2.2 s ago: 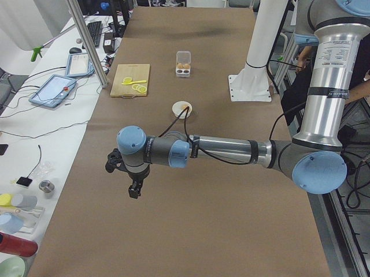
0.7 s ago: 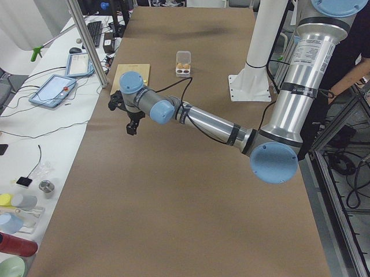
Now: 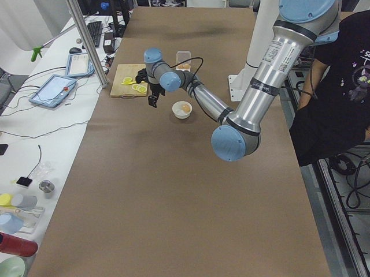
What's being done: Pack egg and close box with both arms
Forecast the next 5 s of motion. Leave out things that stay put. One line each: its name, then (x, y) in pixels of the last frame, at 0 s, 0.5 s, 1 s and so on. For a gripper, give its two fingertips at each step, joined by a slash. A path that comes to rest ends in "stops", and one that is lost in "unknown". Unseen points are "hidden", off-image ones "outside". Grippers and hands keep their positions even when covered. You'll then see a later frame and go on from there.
brown egg: (186, 108) (186, 108) (186, 108) (186, 108) (186, 108) (186, 108) (186, 108) (187, 109) (184, 105) (180, 98) hidden
robot's left gripper: (155, 107)/(163, 96) (169, 105)/(177, 96) (176, 108)/(184, 100) (179, 110)/(186, 103) (181, 110)/(187, 103) (181, 111)/(187, 105) (183, 112)/(189, 106) (184, 113)/(189, 108) (185, 112)/(189, 107) (179, 104)/(183, 99) (172, 88)/(175, 83)

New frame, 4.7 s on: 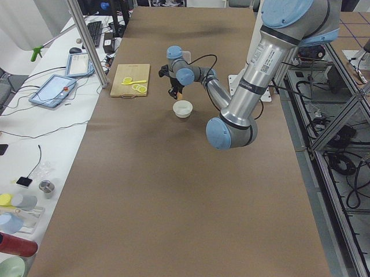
brown egg: (179, 96) hidden (172, 66) (174, 66) (178, 66) (181, 66) (183, 67) (184, 69) stops
robot's left gripper: (176, 99)/(180, 94) (169, 84)/(173, 79) (170, 73)/(173, 67) (176, 68)/(178, 62) (180, 68)/(182, 62) (179, 68)/(181, 62) (179, 70)/(180, 64) (181, 71)/(183, 65) (182, 71)/(184, 64) (181, 72)/(184, 61) (178, 71)/(181, 59)

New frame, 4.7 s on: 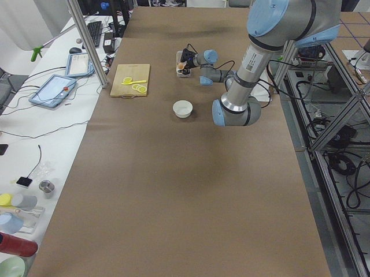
robot's left gripper: (181, 71)/(184, 60) (175, 72)/(179, 61) (159, 80)/(165, 70) (136, 92)/(145, 80) (111, 123)/(122, 108) (103, 158)/(116, 141) (109, 184)/(123, 166) (115, 190)/(128, 173) (117, 193)/(130, 175) stops
robot's right gripper: (183, 4)/outside (183, 4)/outside (182, 2)/outside outside (178, 0)/outside (179, 1)/outside (181, 6)/(179, 3) (186, 21)/(184, 20) (190, 34)/(189, 34) (189, 44)/(187, 44) (184, 48)/(182, 48)

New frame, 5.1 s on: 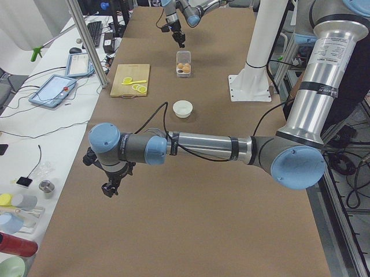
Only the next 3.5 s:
robot's left gripper: (116, 193)/(130, 175) (117, 193)/(131, 175) (118, 194)/(131, 176) (118, 194)/(131, 176) (119, 195)/(132, 177) (119, 195)/(132, 176) (118, 197)/(132, 178) (123, 207)/(133, 185)
robot's right gripper: (184, 48)/(181, 48) (181, 52)/(179, 52) (184, 54)/(181, 54) (186, 59)/(184, 59) (183, 56)/(179, 55) (171, 35)/(166, 33) (167, 16)/(165, 12) (167, 12)/(166, 7)

